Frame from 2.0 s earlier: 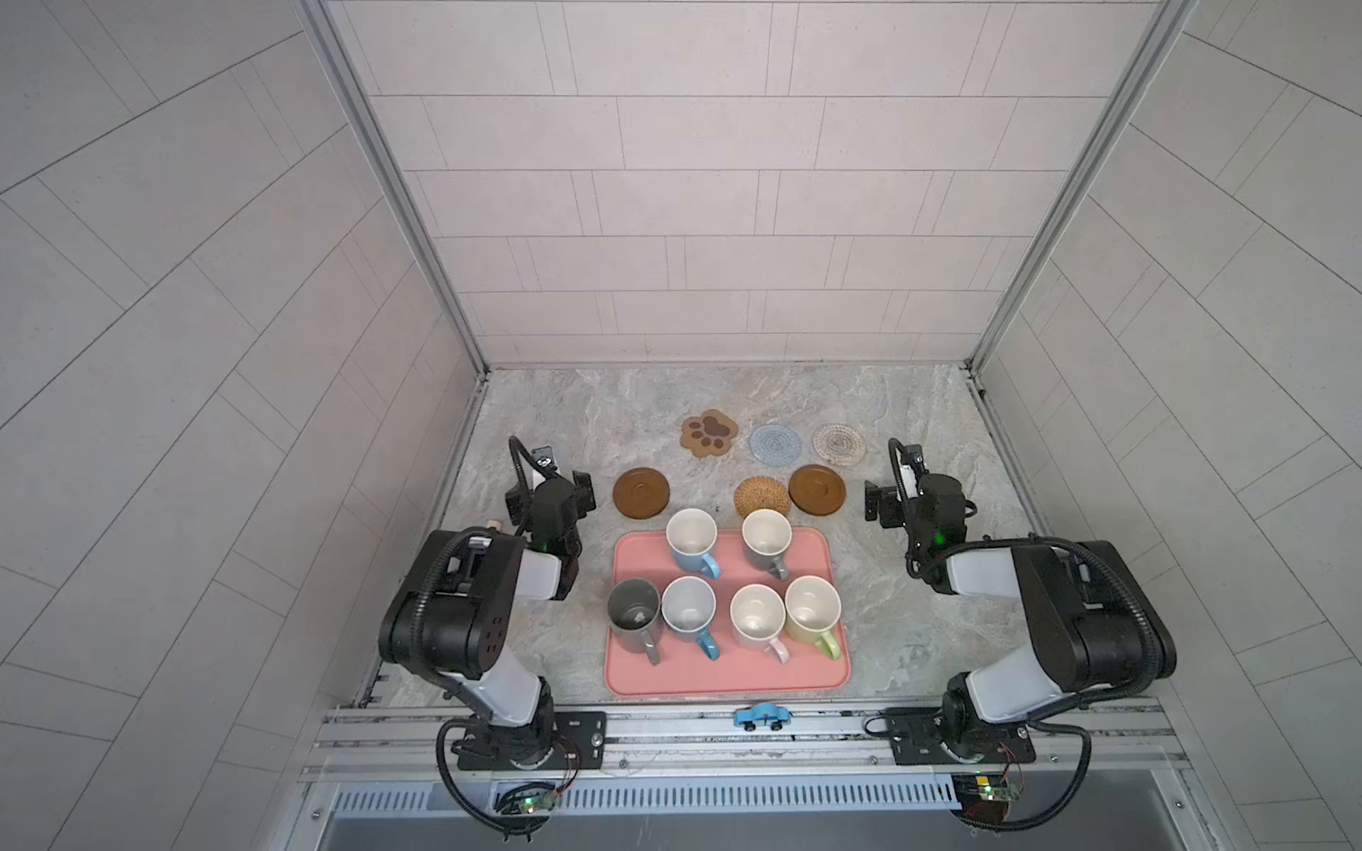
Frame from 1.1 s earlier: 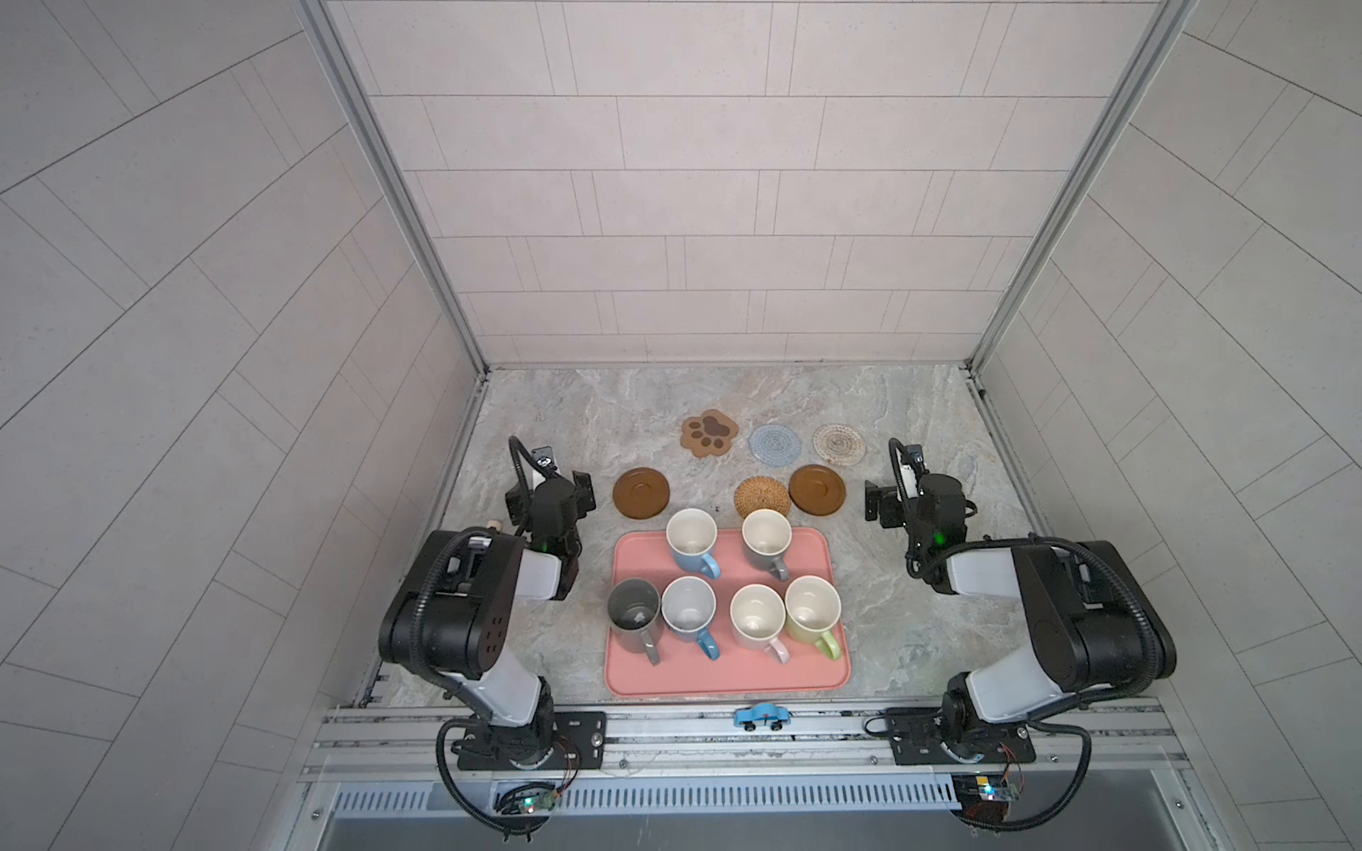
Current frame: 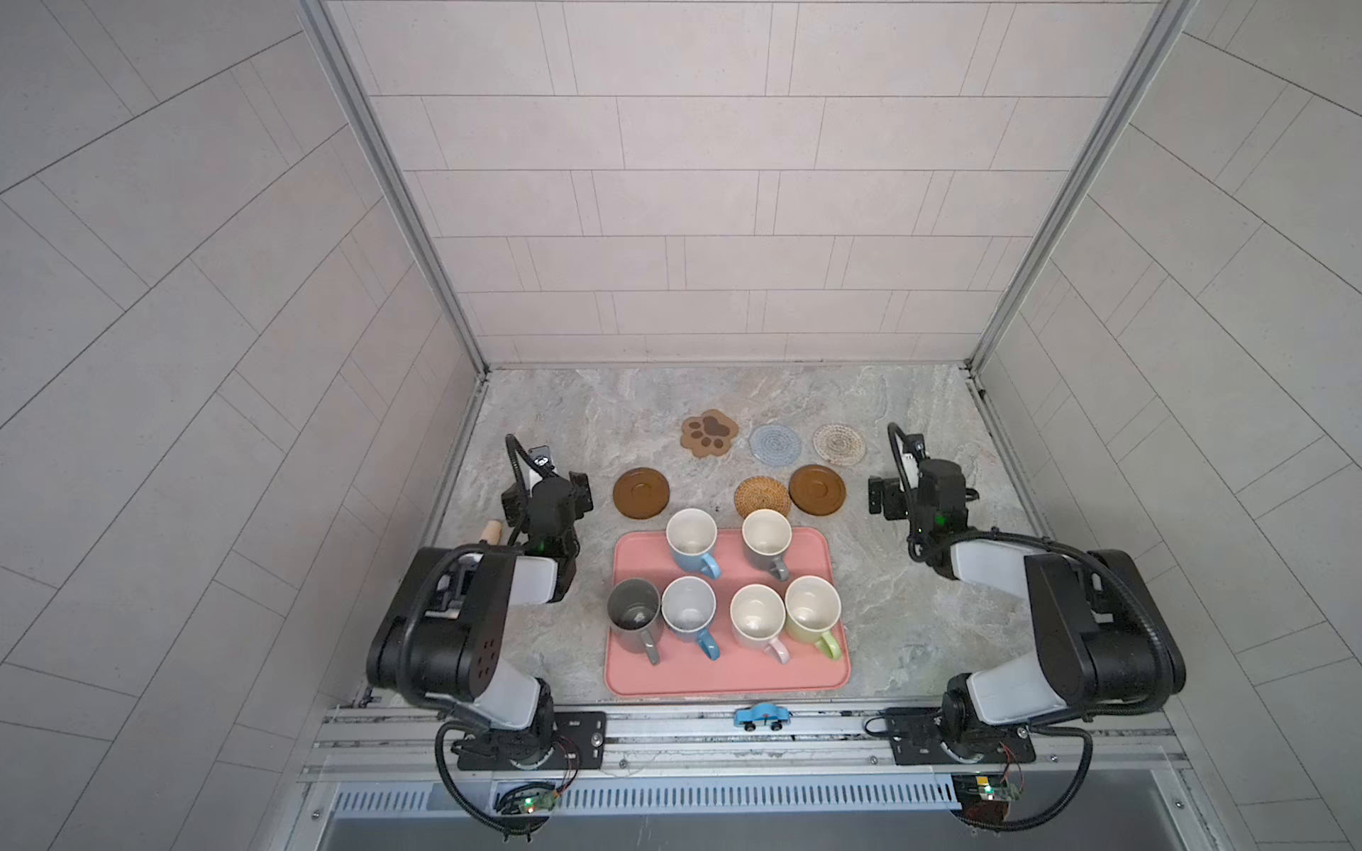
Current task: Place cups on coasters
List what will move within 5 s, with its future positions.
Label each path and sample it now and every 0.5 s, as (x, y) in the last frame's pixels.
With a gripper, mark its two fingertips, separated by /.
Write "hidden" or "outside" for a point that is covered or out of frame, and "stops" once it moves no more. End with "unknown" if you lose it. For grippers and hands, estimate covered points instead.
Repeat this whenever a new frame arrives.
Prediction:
left gripper: (519, 511)/(581, 502) (543, 466)/(598, 460) (581, 500)/(628, 497) (616, 498)/(667, 483) (626, 496)/(676, 480) (630, 493)/(679, 477) (627, 484)/(675, 471) (621, 481)/(668, 468) (614, 481)/(661, 467) (607, 478)/(653, 463) (599, 468)/(646, 453)
right gripper: (877, 506)/(896, 513) (895, 454)/(917, 460) (887, 495)/(908, 502) (875, 520)/(896, 526) (876, 534)/(898, 540) (877, 541)/(898, 546) (878, 547)/(899, 551) (878, 545)/(900, 549) (877, 537)/(899, 543) (873, 530)/(894, 536) (859, 522)/(880, 529)

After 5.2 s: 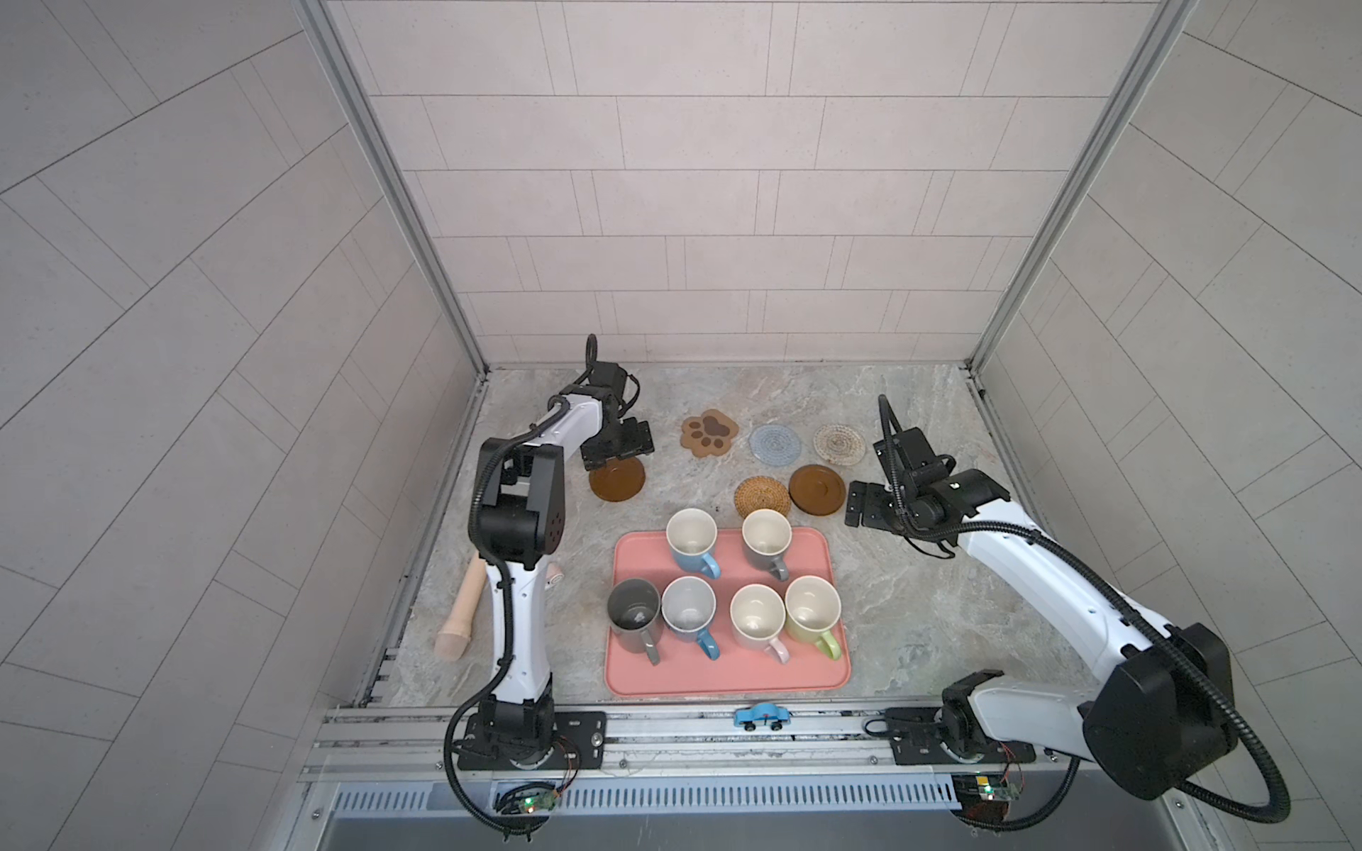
round brown wooden coaster: (617, 479) (617, 479) (617, 479) (616, 471) (615, 460) (617, 450) stops
left gripper: (596, 464)/(643, 449) (602, 477)/(649, 463) (602, 474)/(648, 460) (601, 463)/(647, 451) (602, 453)/(647, 443) (604, 444)/(648, 433) (602, 438)/(647, 428) (610, 435)/(655, 425) (646, 425)/(690, 415) (685, 437)/(730, 421) (691, 439)/(736, 420)

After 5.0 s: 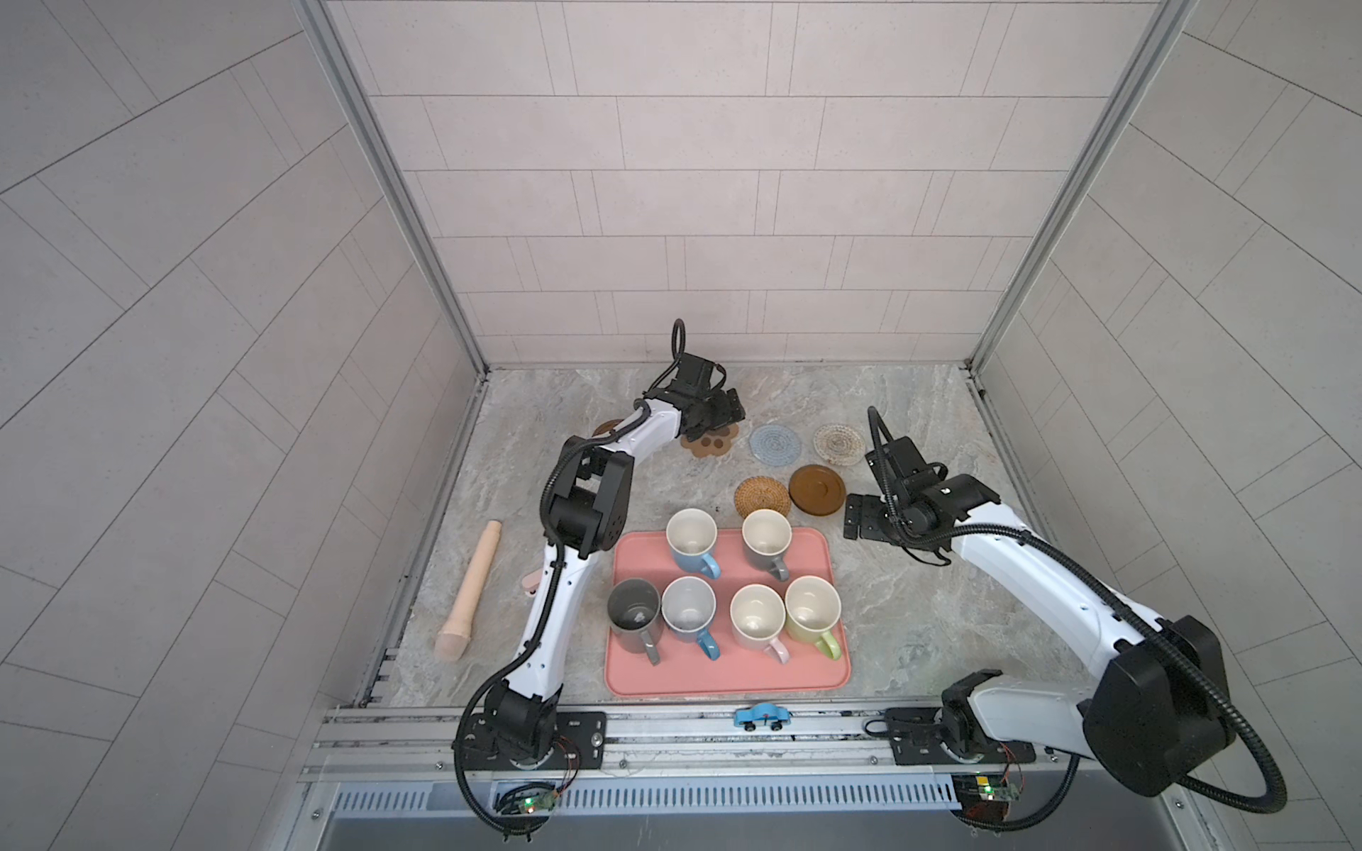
paw-shaped cork coaster: (709, 434) (709, 434) (709, 434) (709, 434) (707, 436) (702, 440) (696, 444) (692, 447) (690, 447) stops
left gripper: (692, 438)/(736, 419) (685, 447)/(728, 430) (675, 447)/(717, 434) (700, 421)/(745, 408) (715, 430)/(758, 415) (711, 430)/(753, 415) (708, 430)/(750, 422) (704, 436)/(744, 439) (695, 444)/(734, 452) (689, 445)/(727, 453) (683, 445)/(720, 453)

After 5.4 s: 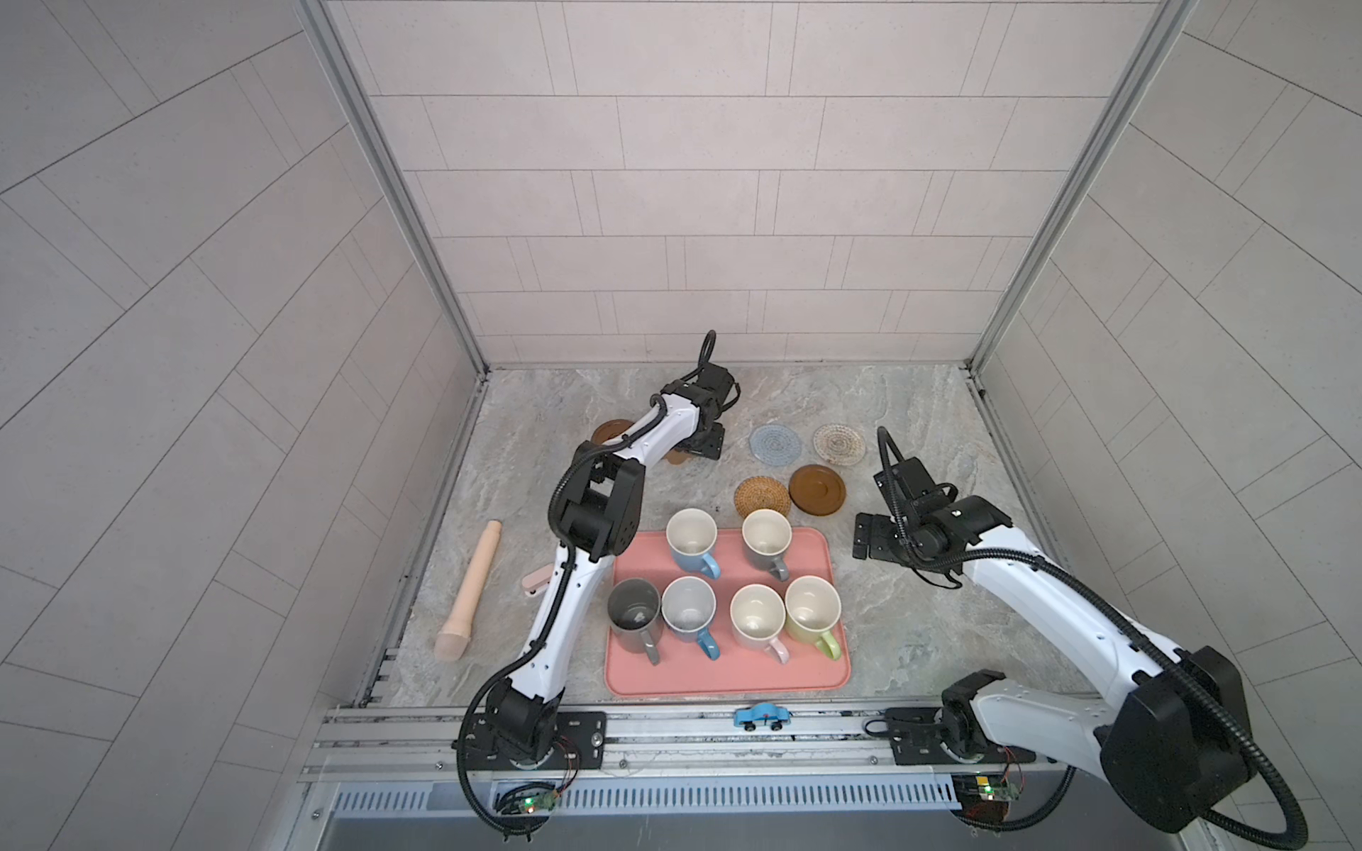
round light blue coaster: (775, 445) (775, 445) (775, 445) (775, 445) (775, 445) (775, 445) (773, 444) (764, 443) (749, 443) (736, 443) (736, 443)
left gripper: (679, 445)/(715, 453) (673, 428)/(715, 431) (657, 422)/(701, 417) (640, 425)/(683, 413) (626, 412)/(669, 398) (610, 411)/(652, 398) (606, 414)/(649, 401) stops
right gripper: (860, 553)/(881, 557) (855, 534)/(876, 539) (821, 493)/(841, 495) (775, 446)/(795, 445) (755, 421)/(774, 421) (760, 431)/(782, 432) (760, 439)/(781, 442) (752, 439)/(773, 441) (741, 440)/(762, 443) (728, 440)/(749, 443) (728, 440)/(749, 443)

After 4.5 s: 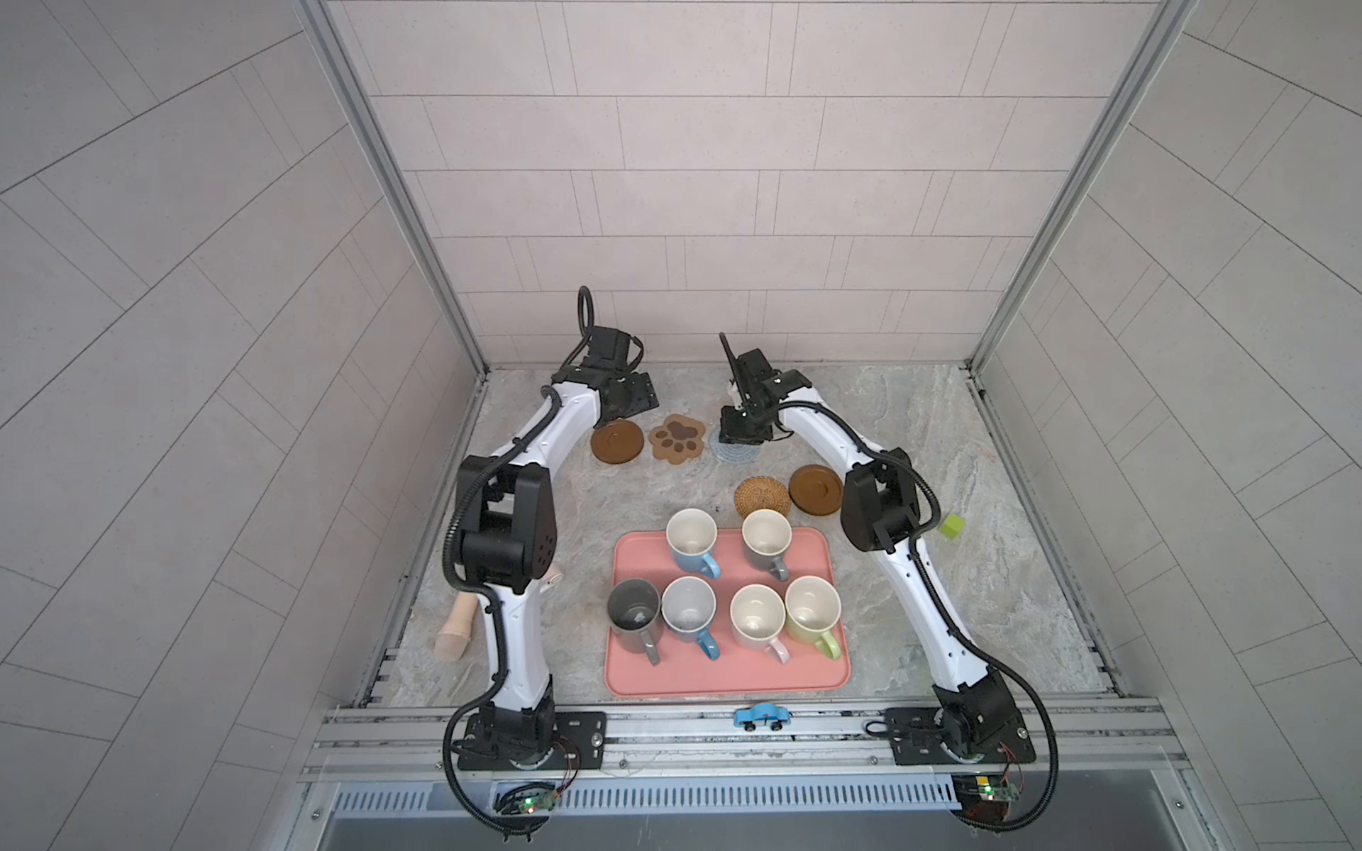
right gripper: (728, 440)/(749, 443) (728, 440)/(749, 443) (727, 440)/(748, 443) (726, 440)/(747, 443) (726, 440)/(747, 443) (727, 441)/(748, 443) (732, 445)/(753, 447) (741, 448)/(762, 448) (751, 468)/(770, 468) (746, 463)/(765, 463) (741, 457)/(760, 457)

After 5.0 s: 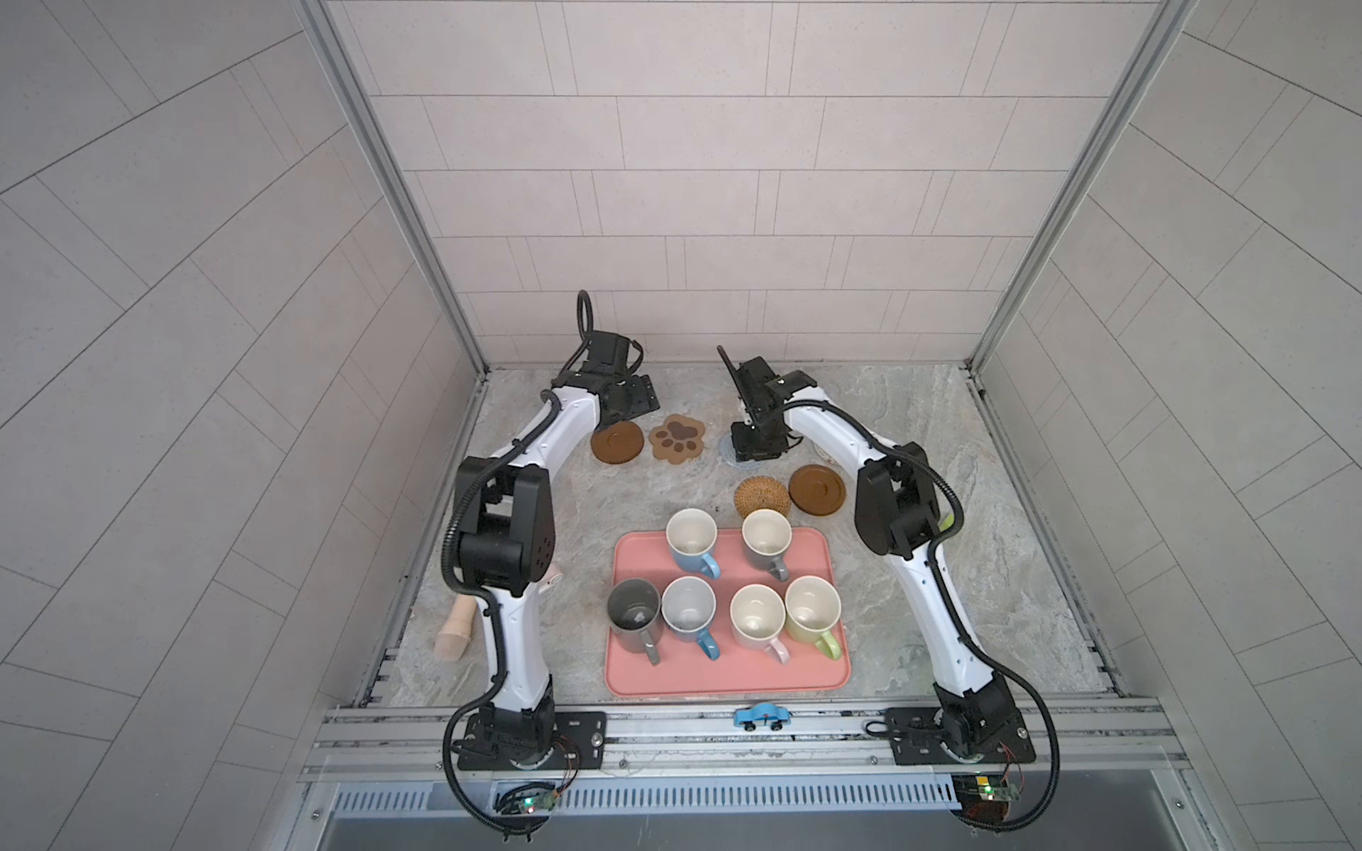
right gripper: (741, 457)/(760, 457) (745, 462)/(764, 462) (745, 462)/(764, 462) (744, 461)/(763, 461) (746, 465)/(765, 465) (745, 464)/(764, 464) (743, 462)/(762, 462) (743, 462)/(762, 462) (751, 458)/(770, 458) (771, 450)/(792, 450) (792, 451)/(813, 451)

